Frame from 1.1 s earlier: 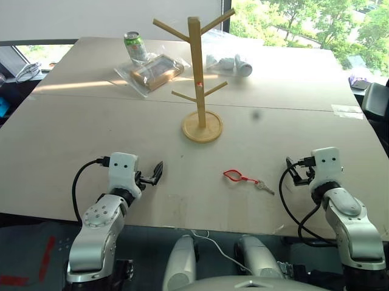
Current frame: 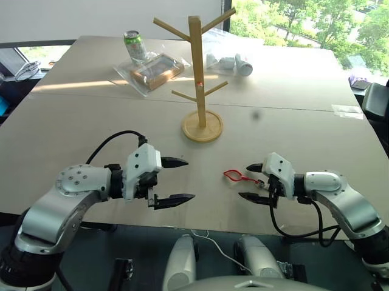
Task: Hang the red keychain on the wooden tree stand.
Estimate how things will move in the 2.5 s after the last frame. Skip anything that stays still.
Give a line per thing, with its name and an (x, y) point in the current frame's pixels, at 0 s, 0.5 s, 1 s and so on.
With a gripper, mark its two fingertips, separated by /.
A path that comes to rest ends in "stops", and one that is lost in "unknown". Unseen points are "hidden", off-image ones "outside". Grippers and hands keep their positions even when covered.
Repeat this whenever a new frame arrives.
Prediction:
red keychain with key: (248, 181) (242, 161) (235, 136) (227, 113) (216, 96) (213, 102)
left gripper: (188, 163)/(195, 196) (182, 148)/(193, 174) (174, 130)/(191, 150) (165, 115)/(187, 128) (151, 105)/(174, 116) (152, 101)/(175, 112)
right gripper: (246, 168)/(238, 193) (241, 149)/(235, 168) (235, 126)/(232, 136) (229, 104)/(227, 108) (220, 89)/(218, 93) (216, 98)/(213, 102)

